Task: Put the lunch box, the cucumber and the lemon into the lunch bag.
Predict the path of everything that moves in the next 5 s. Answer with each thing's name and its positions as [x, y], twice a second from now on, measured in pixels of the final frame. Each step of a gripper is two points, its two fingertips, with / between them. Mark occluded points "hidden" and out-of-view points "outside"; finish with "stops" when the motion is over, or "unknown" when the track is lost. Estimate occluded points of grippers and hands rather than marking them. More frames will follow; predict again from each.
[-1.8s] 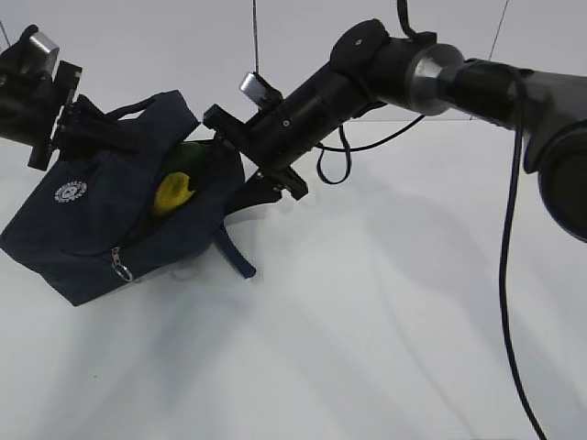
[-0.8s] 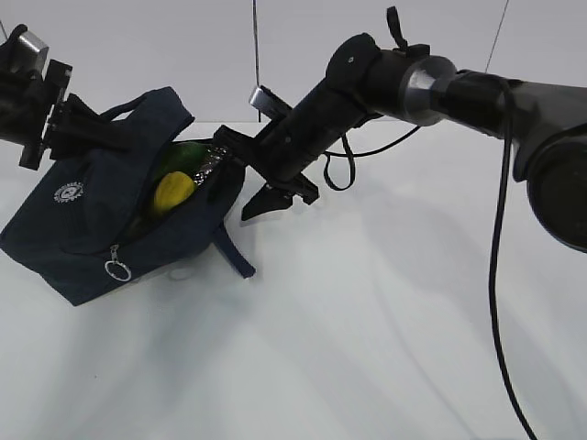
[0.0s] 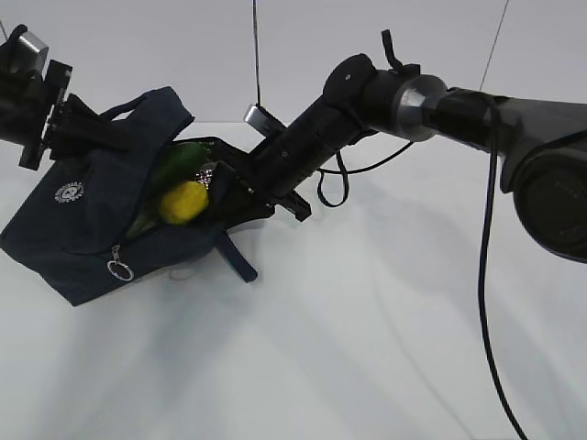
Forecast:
navy lunch bag: [121, 200] [135, 202] [168, 201] [201, 200] [232, 194] [261, 181] [282, 164] [292, 166] stops
yellow lemon: [183, 202] [197, 183] [194, 170] [192, 158] [234, 146] [273, 133] [295, 123] [299, 119] hidden hidden hidden
robot's left gripper: [130, 147]/[130, 147] [124, 162]/[124, 162] [159, 145]/[159, 144] [150, 151]/[150, 151] [164, 151]/[164, 151] [243, 129]/[243, 129] [258, 108]/[258, 108] [272, 107]/[272, 107] [269, 120]/[278, 94] [257, 118]/[264, 92] [254, 119]/[260, 93]
robot's right gripper: [210, 222]/[219, 227] [239, 185]/[239, 185] [258, 107]/[259, 107] [214, 138]/[214, 138] [262, 116]/[263, 116] [291, 109]/[292, 109] [318, 102]/[319, 102] [320, 102]/[321, 102] [305, 103]/[331, 100] stops

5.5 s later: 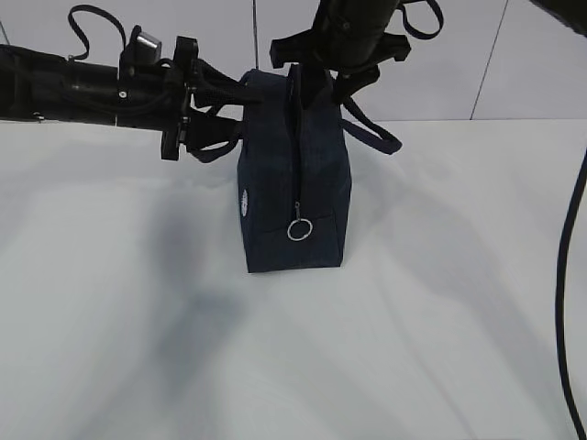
robot's left gripper: [251, 128]/[259, 100] [210, 108]/[216, 74] [155, 93]/[166, 64] [108, 67]/[124, 43] [69, 13]/outside [60, 0]/outside [60, 1]/outside [60, 1]/outside outside outside outside
robot's right gripper: [302, 103]/[329, 100] [305, 71]/[334, 68] [295, 23]/[326, 22] outside outside outside outside outside [473, 104]/[511, 83] [431, 174]/[465, 154] [381, 186]/[411, 168]

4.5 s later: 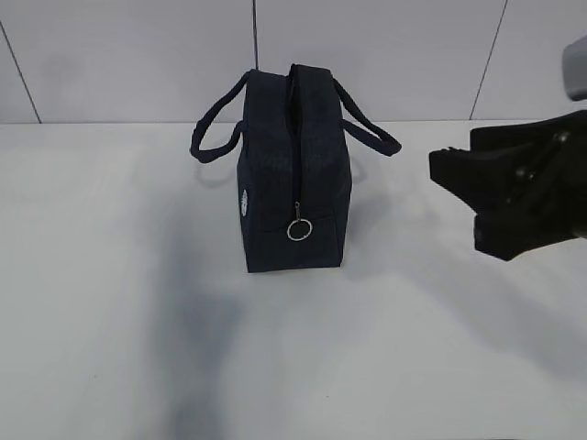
robot's right gripper: [433, 172]/[466, 151] [383, 189]/[414, 171] [352, 222]/[379, 205] [333, 268]/[358, 251] [308, 270]/[331, 252] [296, 252]/[319, 236] [300, 241]/[323, 227] [293, 254]/[314, 238] [283, 240]/[304, 224] [271, 250]/[291, 233] [266, 240]/[286, 225]

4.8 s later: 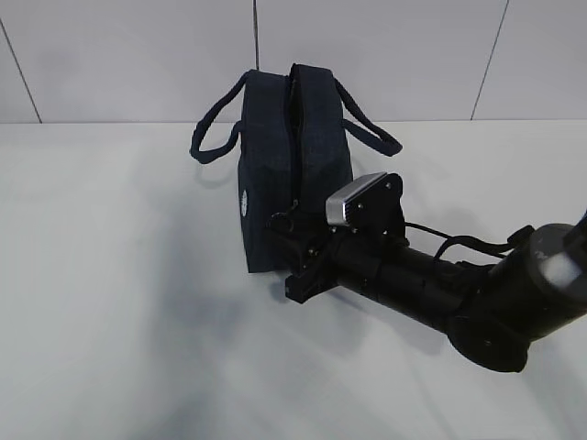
robot's right gripper: [266, 240]/[287, 225] [265, 241]/[286, 227] [261, 242]/[282, 227] [269, 248]/[289, 235] [266, 247]/[287, 238] [262, 248]/[282, 238] [268, 241]/[283, 237] [272, 240]/[279, 238] [272, 245]/[272, 245] [278, 239]/[278, 239] [285, 231]/[285, 231]

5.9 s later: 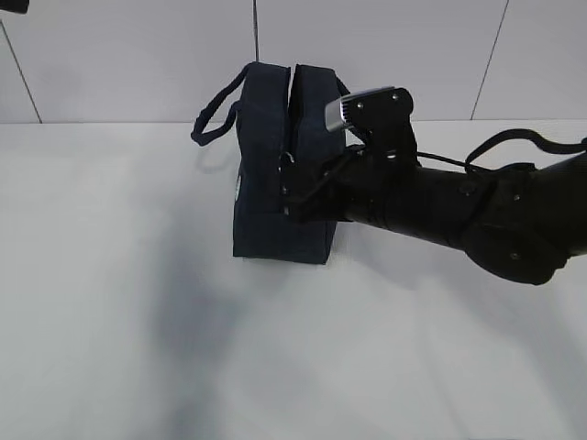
robot's left gripper: [29, 2]/outside [24, 26]/[41, 17] [73, 74]/[91, 74] [103, 154]/[124, 156] [187, 176]/[211, 183] [224, 153]/[248, 162] [227, 173]/[251, 182] [227, 172]/[251, 181] [204, 192]/[227, 201] [186, 207]/[207, 215] [185, 209]/[206, 216]
robot's right gripper: [285, 178]/[285, 178] [280, 132]/[280, 132] [285, 94]/[285, 94] [286, 91]/[286, 91] [286, 91]/[286, 91] [286, 89]/[286, 89] [293, 88]/[293, 88] [326, 62]/[333, 62] [324, 85]/[347, 87] [326, 105]/[350, 106] [295, 108]/[320, 112]

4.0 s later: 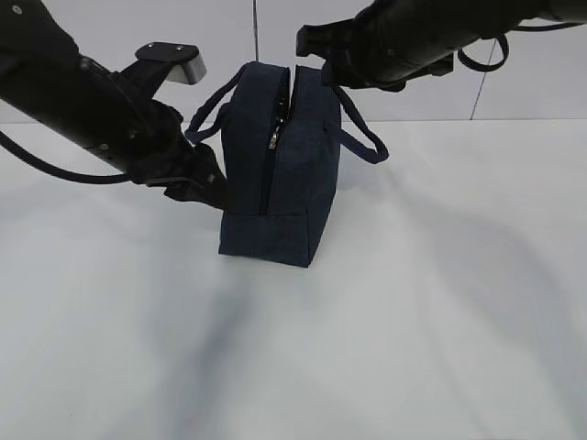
robot's left gripper: [208, 189]/[231, 199] [186, 206]/[208, 214] stops
robot's right gripper: [322, 81]/[346, 83] [326, 104]/[350, 105] [299, 109]/[323, 112] [275, 109]/[298, 114] [267, 111]/[290, 116] [261, 114]/[283, 118] [264, 124]/[285, 128] [269, 131]/[287, 134] [271, 130]/[289, 132] [271, 139]/[289, 141] [271, 128]/[290, 130]

